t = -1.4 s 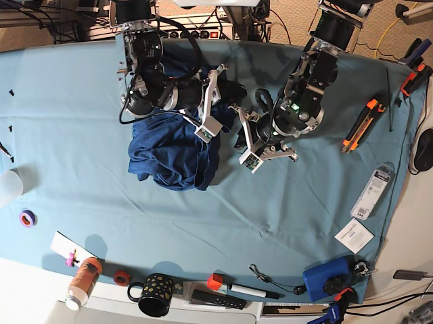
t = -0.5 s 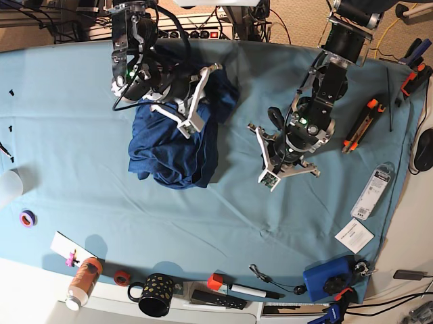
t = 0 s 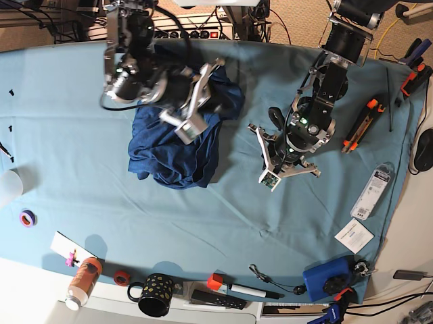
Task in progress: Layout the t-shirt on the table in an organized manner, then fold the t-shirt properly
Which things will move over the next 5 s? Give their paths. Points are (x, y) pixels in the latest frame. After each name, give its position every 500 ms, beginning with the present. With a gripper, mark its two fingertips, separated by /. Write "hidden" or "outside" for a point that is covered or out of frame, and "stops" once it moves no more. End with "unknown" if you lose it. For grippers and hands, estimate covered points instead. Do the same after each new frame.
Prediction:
robot's left gripper: (267, 174)/(267, 174) (241, 193)/(241, 193) (171, 169)/(171, 169) (182, 166)/(182, 166) (206, 191)/(206, 190) (192, 182)/(192, 182) (203, 189)/(187, 176) (202, 191)/(186, 178) (202, 192)/(186, 179) (244, 185)/(222, 177) (249, 113)/(233, 107)
robot's right gripper: (231, 97)/(230, 97) (154, 133)/(154, 133) (143, 111)/(143, 111) (154, 97)/(154, 97) (154, 97)/(154, 97) (156, 141)/(135, 145) (125, 156)/(107, 153) (144, 164)/(132, 157) (162, 160)/(154, 157) (153, 158)/(151, 157) (153, 157)/(151, 156)

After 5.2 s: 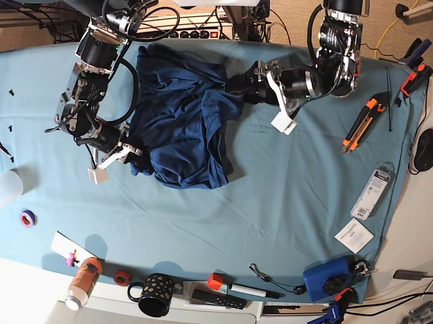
dark blue t-shirt: (183, 118) (183, 117) (183, 117) (183, 117) (183, 117) (183, 117) (175, 120) (147, 113) (109, 98) (98, 96) (97, 99)
robot's left gripper: (246, 99)/(231, 93) (237, 88)/(219, 77) (225, 83)/(206, 70) (234, 87)/(216, 78) (217, 82)/(198, 72) (213, 85)/(209, 83) (217, 97)/(213, 95) (202, 99)/(198, 97) (159, 108)/(156, 105) (139, 123)/(136, 120) (138, 139)/(135, 136)
robot's right gripper: (153, 157)/(151, 156) (153, 157)/(151, 156) (153, 157)/(151, 156) (153, 156)/(151, 156) (154, 156)/(151, 156) (153, 157)/(151, 156) (136, 162)/(134, 161) (107, 133)/(106, 131) (63, 105)/(63, 103) (48, 84)/(47, 83) (59, 81)/(59, 79)

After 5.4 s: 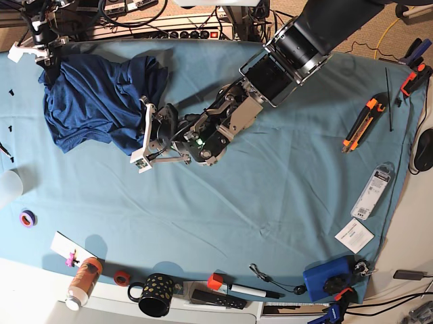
robot's left gripper: (143, 134)/(141, 131) (150, 137)/(138, 119) (151, 159)/(139, 140) (159, 175)/(149, 158) (122, 112)/(122, 111) (113, 96)/(113, 95) (103, 103)/(103, 102) (109, 89)/(109, 88) (127, 96)/(126, 96) (131, 83)/(130, 83) (129, 75)/(129, 75)
robot's right gripper: (62, 83)/(62, 81) (46, 97)/(42, 91) (19, 105)/(14, 99) (10, 109)/(5, 103) (31, 151)/(30, 151) (83, 151)/(83, 151) (84, 137)/(83, 137) (87, 124)/(86, 124) (79, 106)/(79, 106) (53, 125)/(53, 125) (62, 151)/(62, 151)

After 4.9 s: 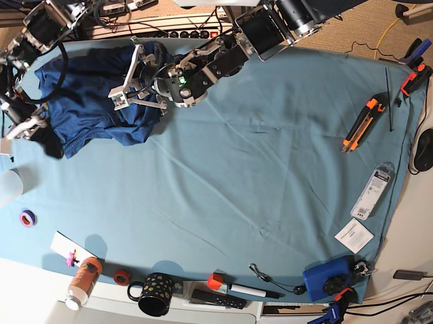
robot's left gripper: (129, 75)/(128, 74) (129, 75)/(129, 75) (129, 75)/(128, 75) (129, 75)/(128, 75) (127, 77)/(127, 76) (123, 74)/(123, 74) (96, 80)/(96, 79) (111, 128)/(111, 127) (112, 120)/(111, 119) (127, 126)/(127, 125) (147, 151)/(147, 150)
robot's right gripper: (65, 151)/(65, 151) (71, 115)/(71, 115) (75, 104)/(75, 104) (45, 118)/(44, 118) (48, 140)/(48, 139) (62, 111)/(62, 111) (65, 82)/(65, 82) stops

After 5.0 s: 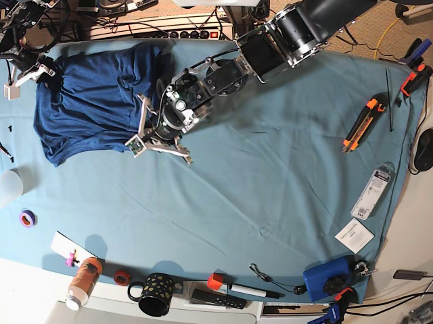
dark blue t-shirt: (98, 101) (98, 102) (98, 102) (99, 102) (100, 102) (101, 103) (98, 100) (91, 97) (73, 97) (67, 98) (64, 99)
robot's left gripper: (147, 151)/(147, 150) (165, 178)/(159, 173) (179, 182)/(173, 176) (178, 174)/(172, 168) (182, 173)/(176, 168) (182, 174)/(176, 168) (183, 174)/(177, 168) stops
robot's right gripper: (64, 80)/(64, 80) (66, 92)/(57, 88) (19, 113)/(12, 106) (44, 125)/(37, 117) (37, 118)/(30, 108) (66, 128)/(57, 122) (64, 117)/(63, 115) (43, 106)/(41, 105) (19, 100)/(17, 99) (11, 113)/(9, 112) (15, 116)/(4, 110)

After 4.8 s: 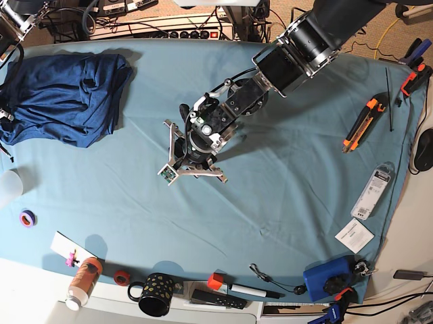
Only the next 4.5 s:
robot's left gripper: (185, 175)/(179, 169) (185, 175)/(179, 169) (188, 192)/(182, 187) (184, 192)/(176, 186) (263, 134)/(254, 128) (304, 59)/(298, 52) outside outside outside outside
robot's right gripper: (12, 113)/(9, 112) (12, 122)/(2, 116) outside outside (37, 116)/(23, 117) (68, 54)/(55, 56) (83, 15)/(71, 19) outside outside (161, 2)/(161, 2)

